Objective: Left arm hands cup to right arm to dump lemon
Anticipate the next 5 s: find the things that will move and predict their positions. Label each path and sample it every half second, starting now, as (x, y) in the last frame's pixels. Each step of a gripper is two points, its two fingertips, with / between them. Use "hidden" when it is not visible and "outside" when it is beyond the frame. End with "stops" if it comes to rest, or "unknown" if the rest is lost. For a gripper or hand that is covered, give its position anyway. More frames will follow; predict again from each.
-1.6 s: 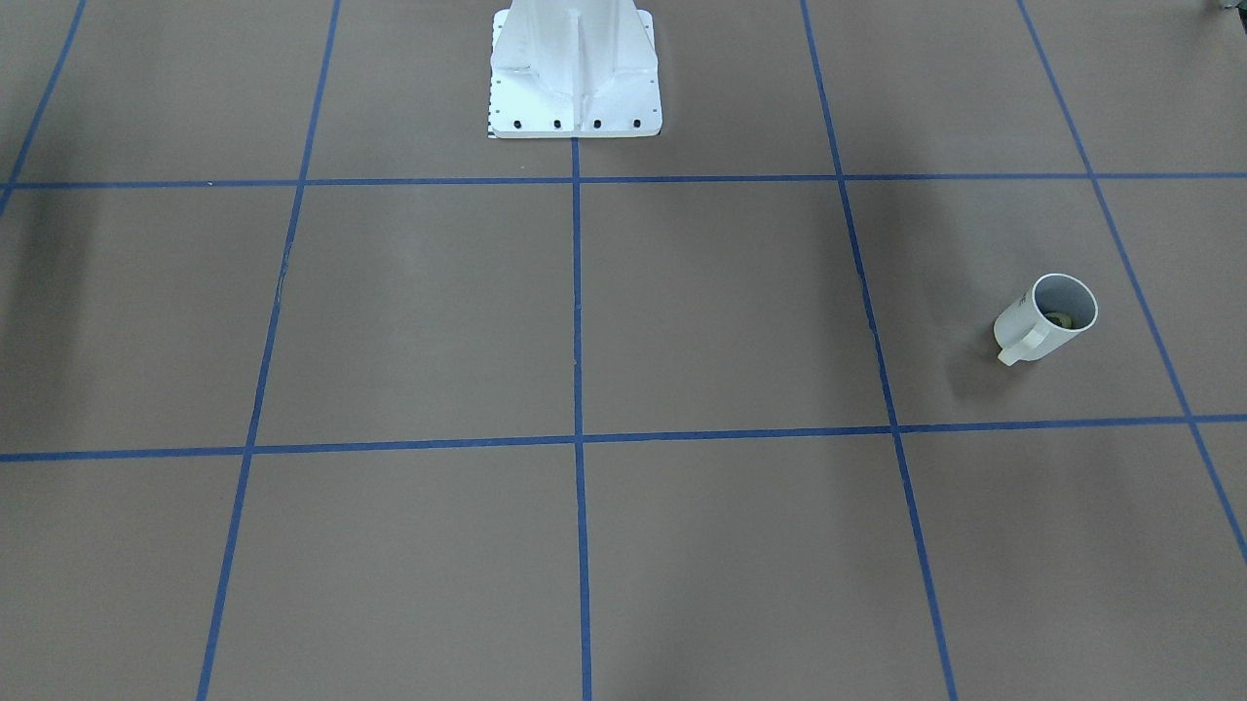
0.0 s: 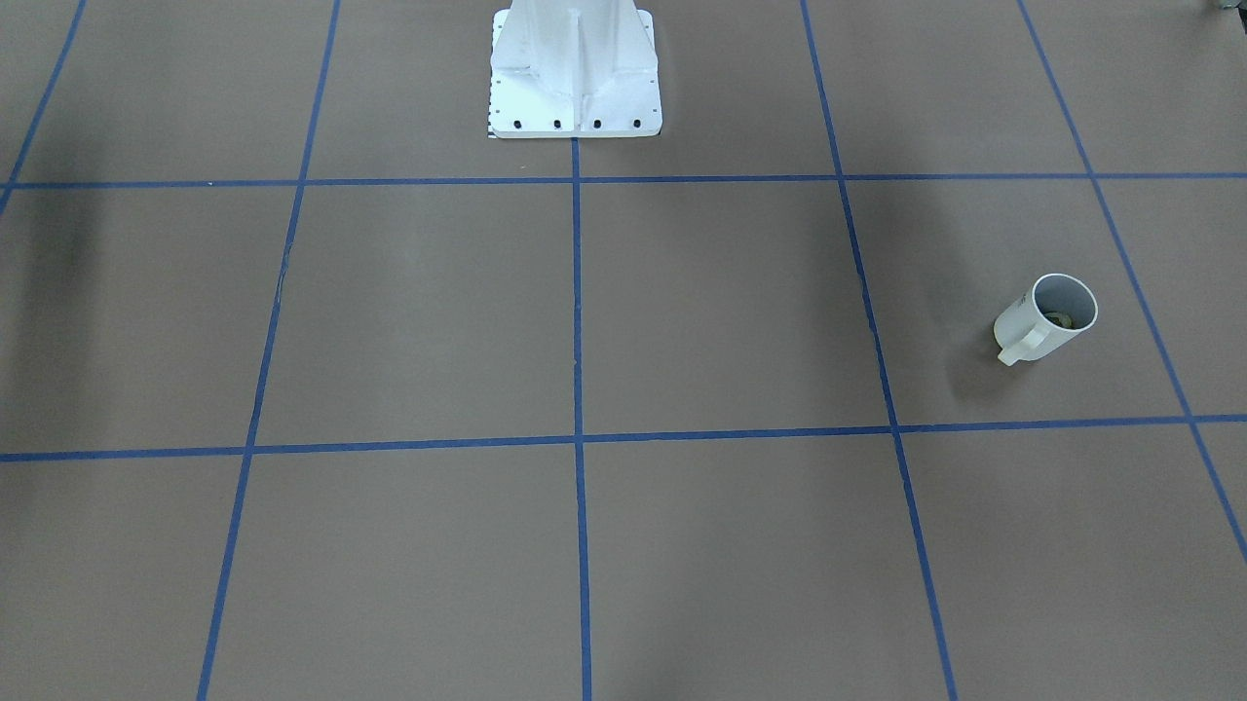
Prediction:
white mug: (1044, 317) (1044, 317) (1044, 317) (1044, 317) (1044, 317) (1042, 317) (1035, 316) (1012, 327) (989, 339) (938, 390) (863, 421)
yellow-green lemon slices: (1056, 319) (1056, 319) (1056, 319) (1056, 319) (1056, 319) (1053, 319) (1047, 318) (1024, 328) (1002, 339) hidden hidden
robot's left gripper: outside outside outside/(1181, 279) (1180, 313)/(1110, 301) (1141, 309)/(1074, 298) (1104, 311)/(1072, 305) (1086, 308)/(1084, 307) (1072, 295)/(1071, 295) (1046, 317)/(1045, 317) (990, 352)/(989, 352) (907, 403)/(906, 404)
robot's right gripper: outside outside (42, 348)/outside (82, 357)/outside (84, 357)/outside (84, 357)/outside (84, 356)/outside (98, 355)/outside (145, 361)/(46, 419) (273, 385)/(168, 439) (438, 358)/(343, 397)

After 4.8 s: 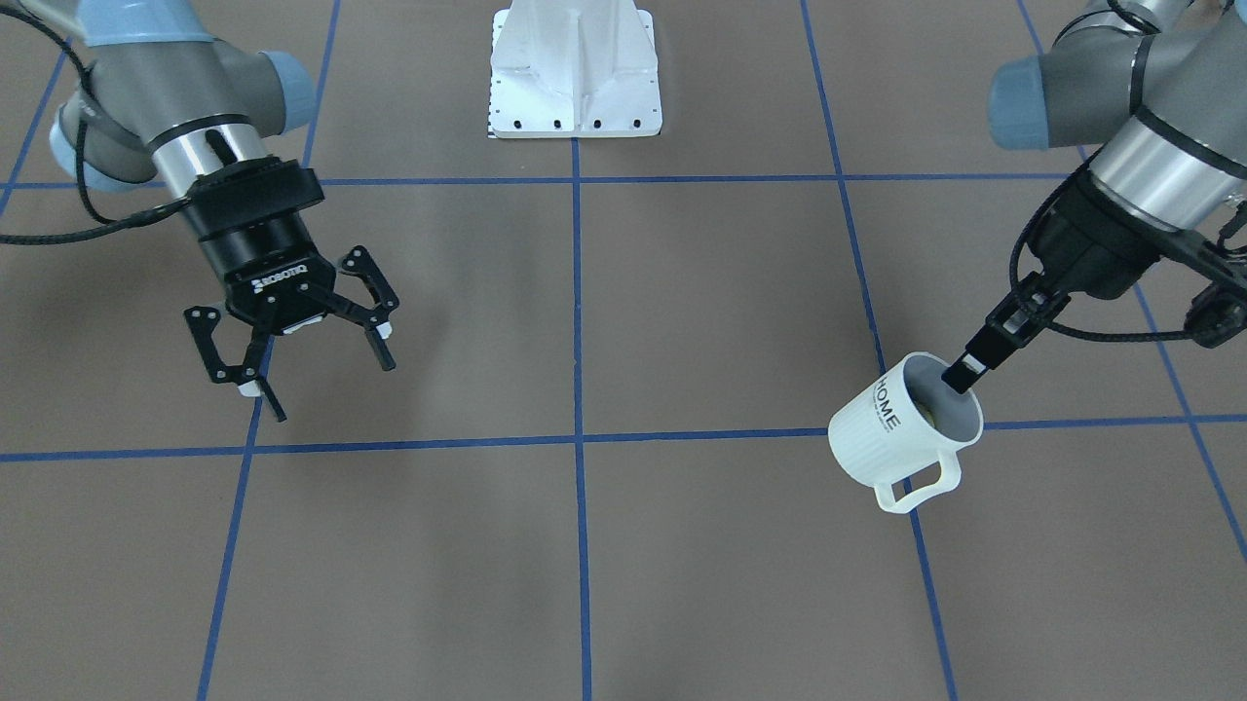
white mug: (904, 426) (800, 411) (696, 396) (592, 381) (560, 363) (539, 346) (527, 334) (515, 322) (513, 319) stops
yellow-green lemon slices: hidden hidden hidden (588, 372) (569, 357) (549, 340) (536, 328) (523, 316) stops
robot's left gripper: (955, 382)/(954, 383) (818, 406)/(817, 407) (702, 372)/(701, 373) (629, 333)/(628, 335) (602, 315)/(600, 316) (586, 301)/(585, 302) (571, 285)/(570, 287) (560, 276)/(558, 277) stops
robot's right gripper: (381, 375)/(281, 421) (496, 333)/(405, 362) (544, 327)/(457, 350) (548, 329)/(463, 349) (547, 329)/(465, 346) stops

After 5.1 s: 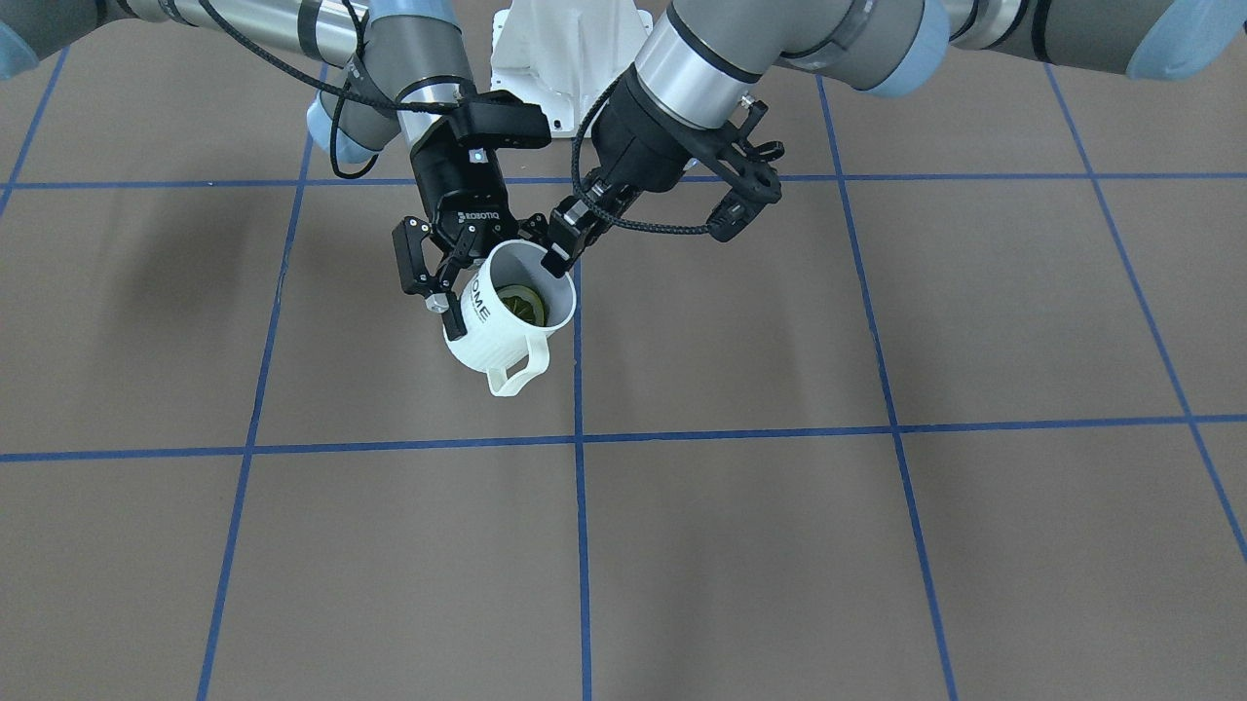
white mug: (509, 313) (508, 306) (507, 298) (463, 299) (350, 293) (200, 282) (103, 275) hidden hidden hidden hidden
yellow-green lemon slices: (518, 308) (517, 302) (515, 296) (470, 300) (359, 296) (215, 283) (121, 275) hidden hidden hidden hidden
robot's left gripper: (556, 267)/(554, 268) (562, 244)/(541, 253) (648, 212)/(585, 231) (797, 261)/(726, 272) (994, 291)/(910, 284) (1179, 312)/(1085, 293) (1213, 314)/(1118, 294) (1240, 324)/(1144, 301) stops
robot's right gripper: (543, 327)/(461, 339) (544, 327)/(472, 339) (544, 319)/(468, 333) (519, 319)/(430, 341) (425, 325)/(326, 351) (288, 319)/(182, 343) (123, 275)/(22, 298) outside outside outside outside

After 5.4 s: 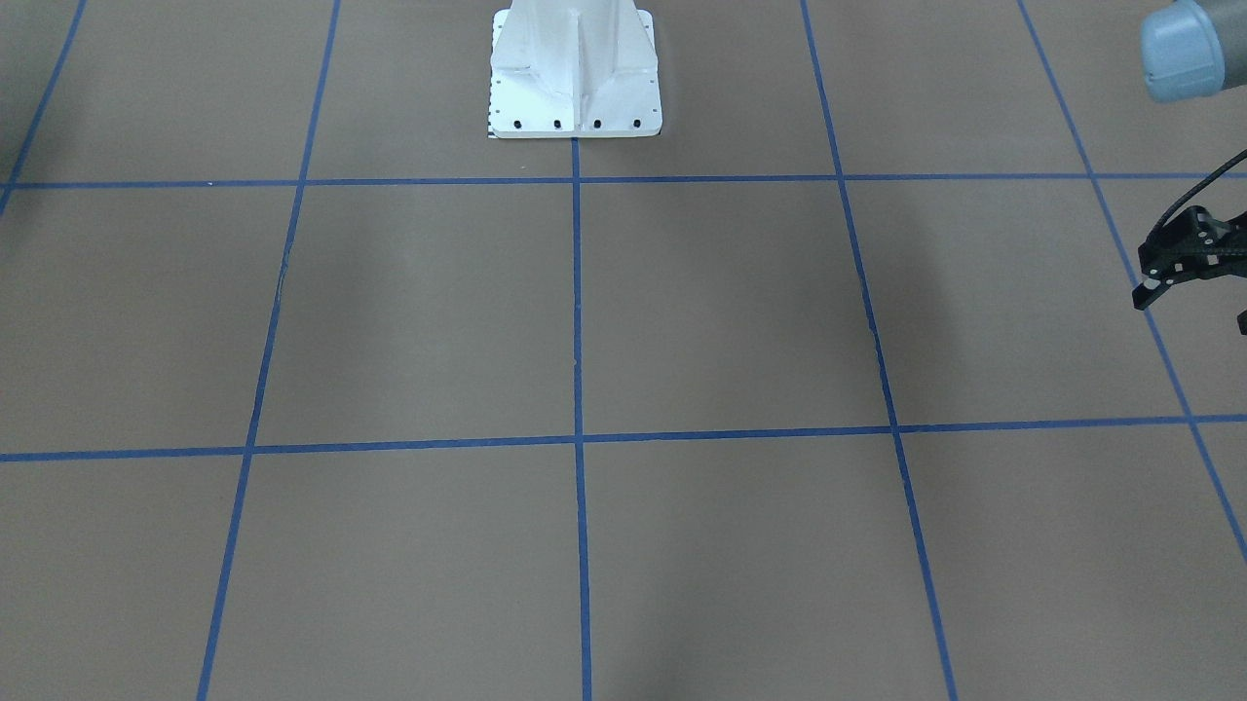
robot's left gripper: (1237, 328)/(1140, 304) (1238, 332)/(1139, 307) (1242, 333)/(1143, 307) (1242, 332)/(1143, 306) (1242, 332)/(1143, 307) (1240, 333)/(1142, 307) (1241, 333)/(1142, 307) (1242, 332)/(1143, 308) (1240, 333)/(1143, 309) (1235, 340)/(1139, 318) (1180, 344)/(1087, 329)

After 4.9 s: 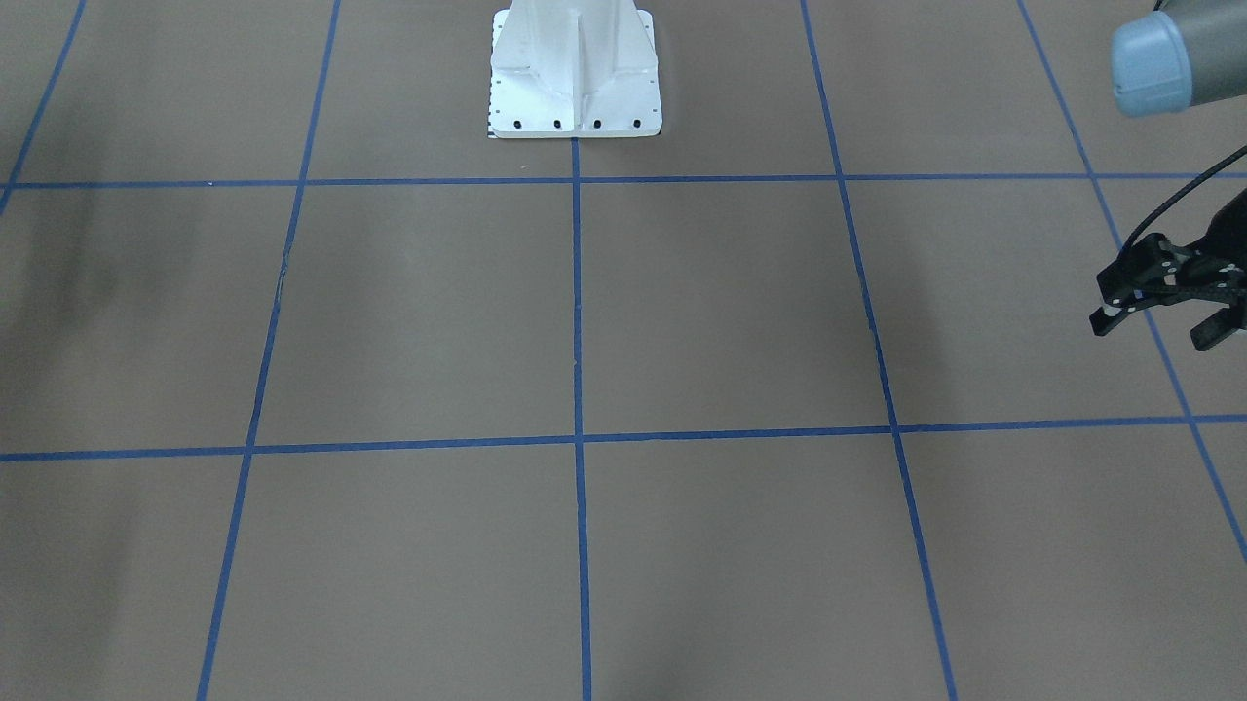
white mug: hidden hidden (384, 413) (445, 405) (490, 394) (511, 383) (528, 375) (536, 372) (536, 369) (540, 362) (541, 358)
robot's left gripper: (1194, 344)/(1100, 328) (1018, 331)/(933, 322) (870, 317)/(787, 311) (767, 352)/(685, 350) (718, 346)/(636, 344) (668, 332)/(586, 341) (642, 343)/(564, 356) (630, 338)/(552, 349) (604, 340)/(554, 345) stops
robot's right gripper: outside (145, 418)/(52, 460) (393, 424)/(313, 454) (493, 423)/(415, 446) (517, 411)/(446, 428) (533, 400)/(471, 410) (553, 391)/(487, 401) (562, 387)/(493, 399) (562, 386)/(493, 398) (567, 378)/(499, 390) (570, 374)/(501, 387)

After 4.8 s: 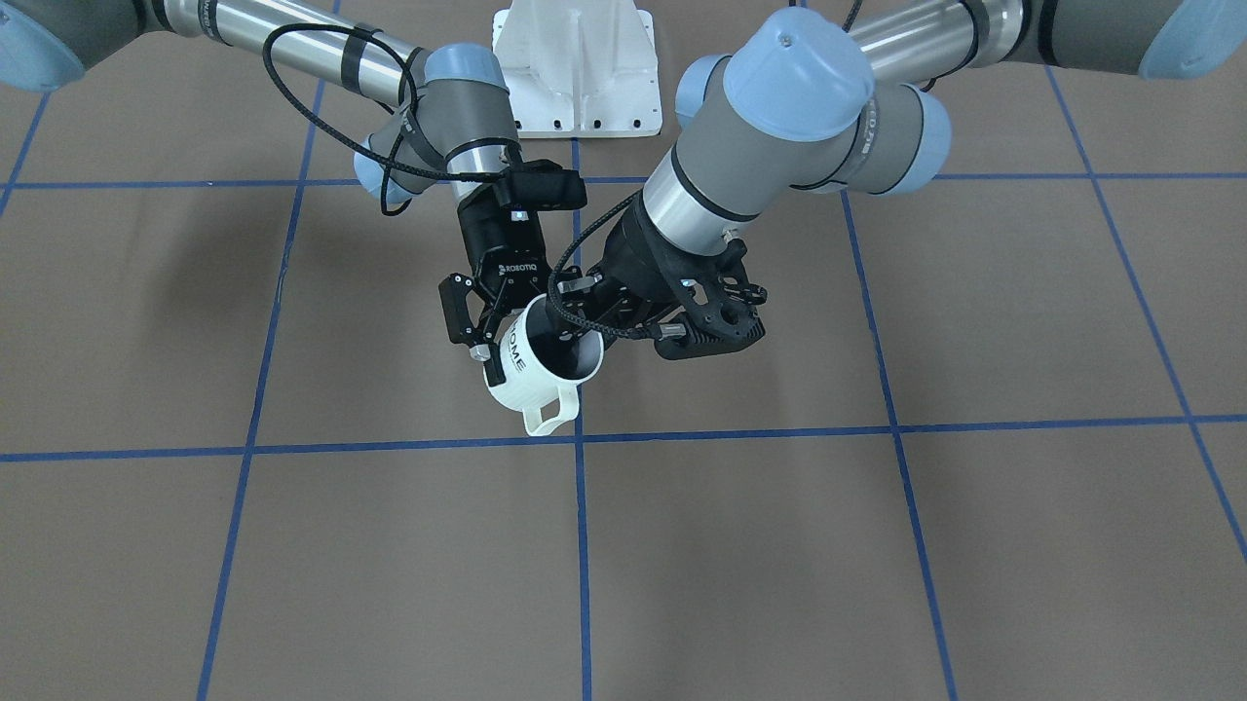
white mug: (542, 358) (541, 358) (540, 357) (540, 357) (542, 360) (544, 363) (544, 364) (550, 370) (562, 380) (615, 399) (703, 419)
robot's left gripper: (598, 341)/(560, 345) (598, 342)/(561, 345) (597, 341)/(562, 345) (593, 343)/(568, 346) (588, 346)/(585, 347) (588, 346)/(585, 347) (589, 348)/(586, 348) (594, 353)/(591, 353) (605, 361)/(603, 362) (636, 377)/(633, 377) (737, 411)/(734, 411)
robot's right gripper: (569, 375)/(501, 387) (570, 373)/(501, 385) (568, 373)/(499, 386) (568, 374)/(498, 386) (568, 373)/(495, 386) (561, 370)/(484, 384) (545, 323)/(467, 336) (551, 274)/(471, 285) (503, 313)/(415, 333) (378, 421)/(278, 448) (160, 453)/(40, 482)

